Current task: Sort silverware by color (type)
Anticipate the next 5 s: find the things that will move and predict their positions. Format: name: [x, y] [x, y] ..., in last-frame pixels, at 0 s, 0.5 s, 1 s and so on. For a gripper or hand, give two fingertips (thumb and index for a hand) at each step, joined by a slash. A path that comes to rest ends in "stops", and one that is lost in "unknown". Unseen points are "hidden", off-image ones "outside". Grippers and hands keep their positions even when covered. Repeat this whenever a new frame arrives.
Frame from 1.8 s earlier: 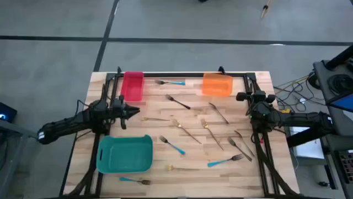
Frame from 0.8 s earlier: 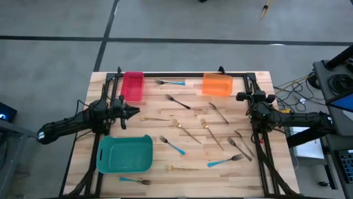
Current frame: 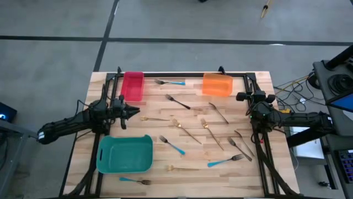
robot's left gripper: [140, 109]/[140, 111] [140, 109]/[140, 111] [140, 109]/[140, 111] [140, 109]/[140, 111] [140, 109]/[140, 111] [140, 109]/[140, 111] [138, 103]/[138, 103] [134, 97]/[134, 98] [130, 94]/[130, 95] [127, 92]/[127, 93] [132, 87]/[132, 88]
robot's right gripper: [249, 85]/[254, 85] [249, 85]/[254, 85] [249, 85]/[254, 85] [249, 85]/[254, 85] [249, 85]/[254, 85] [249, 85]/[254, 85] [249, 85]/[254, 85] [249, 85]/[254, 85] [248, 85]/[252, 84] [229, 86]/[232, 84] [213, 83]/[216, 81]

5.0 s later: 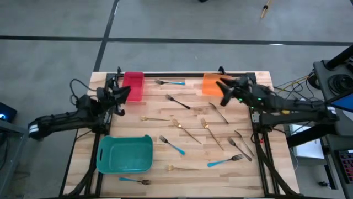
gold fork: [212, 133] [212, 133] [212, 133] [212, 133] [212, 133] [212, 133] [212, 134] [204, 130] [195, 120] hidden hidden
robot's left gripper: [132, 87]/[132, 88] [142, 78]/[142, 79] stops
robot's right gripper: [213, 83]/[216, 81] [205, 84]/[208, 81] [196, 95]/[199, 93] [203, 124]/[206, 122] [207, 131]/[212, 127] [207, 132]/[210, 129] [208, 131]/[208, 131] [199, 126]/[199, 126] [190, 115]/[190, 115] [200, 91]/[200, 91] [216, 76]/[216, 75]

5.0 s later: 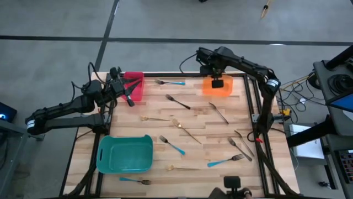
human hand: [244, 198]/[247, 193] [240, 197]/[243, 189] [236, 195]/[239, 186] [238, 196]/[240, 187] outside outside outside outside outside outside outside
robot's left gripper: [140, 78]/[141, 80] [140, 78]/[141, 80] [140, 78]/[141, 80] [141, 79]/[141, 80] [141, 80]/[142, 82] [147, 85]/[147, 87] [155, 105]/[155, 106] [167, 96]/[167, 98] [176, 98]/[176, 99] [180, 99]/[180, 102] [181, 100]/[181, 105]
robot's right gripper: [216, 76]/[216, 75] [217, 81]/[217, 80] [218, 83]/[218, 82] [218, 82]/[218, 81] [203, 70]/[204, 70] [196, 84]/[196, 84] [197, 106]/[197, 106] [197, 109]/[197, 109] [199, 96]/[199, 95] [201, 98]/[201, 97] [202, 98]/[202, 97]

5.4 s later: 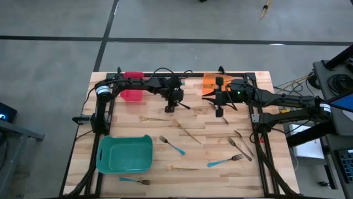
dark metal fork: [177, 102] [177, 102] [177, 102] [177, 102] [177, 101] [177, 101] [176, 103] [171, 111] [165, 116] stops
robot's left gripper: [179, 101]/[178, 105] [180, 100]/[180, 105] [177, 100]/[177, 105] [177, 99]/[177, 103] [177, 98]/[177, 101] [176, 100]/[176, 100] [176, 101]/[176, 101] [170, 112]/[170, 112] [162, 115]/[162, 115] stops
robot's right gripper: [202, 98]/[202, 97] [202, 98]/[202, 97] [202, 98]/[202, 97] [202, 98]/[202, 97] [202, 98]/[202, 97] [202, 98]/[202, 97] [200, 99]/[201, 98] [188, 110]/[188, 109] [180, 118]/[180, 117] [171, 118]/[172, 115] [168, 121]/[168, 117]

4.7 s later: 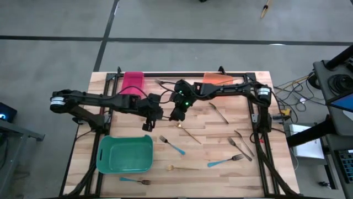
dark metal fork: [164, 117] [164, 116] [164, 116] [165, 117] [166, 115] [166, 115] [166, 115] [173, 107] [179, 100] [177, 102] [175, 103]
robot's left gripper: [162, 116]/[162, 116] [161, 115]/[161, 115] [161, 115]/[161, 115] [162, 115]/[162, 115] [164, 113]/[164, 113] [164, 113]/[164, 113] [164, 113]/[164, 113] [164, 105]/[163, 110] [155, 94]/[156, 100] [156, 95]/[156, 100] [168, 96]/[168, 101]
robot's right gripper: [170, 120]/[170, 116] [167, 120]/[168, 116] [167, 120]/[167, 117] [167, 119]/[167, 119] [166, 120]/[166, 118] [166, 118]/[166, 118] [167, 119]/[167, 119] [176, 113]/[176, 113] [182, 102]/[182, 102] [181, 101]/[181, 101] [171, 103]/[171, 103]

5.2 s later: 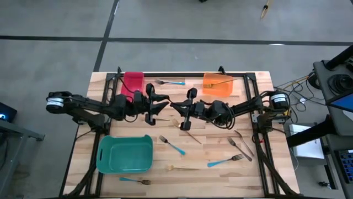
dark metal fork: [174, 104] [183, 99] [193, 94] [201, 90] stops
robot's left gripper: [169, 96]/[169, 101] [169, 98]/[169, 99] [165, 103]/[165, 103] [166, 105]/[166, 105] [174, 103]/[174, 103] [162, 93]/[162, 93] [158, 89]/[158, 89] [159, 88]/[159, 88] stops
robot's right gripper: [171, 103]/[171, 103] [167, 104]/[167, 104] [169, 102]/[169, 102] [203, 100]/[203, 99] [201, 106]/[201, 106] [210, 109]/[210, 109] [212, 112]/[212, 111] [217, 112]/[218, 110] [213, 109]/[216, 107] [210, 108]/[212, 107] [205, 105]/[205, 105]

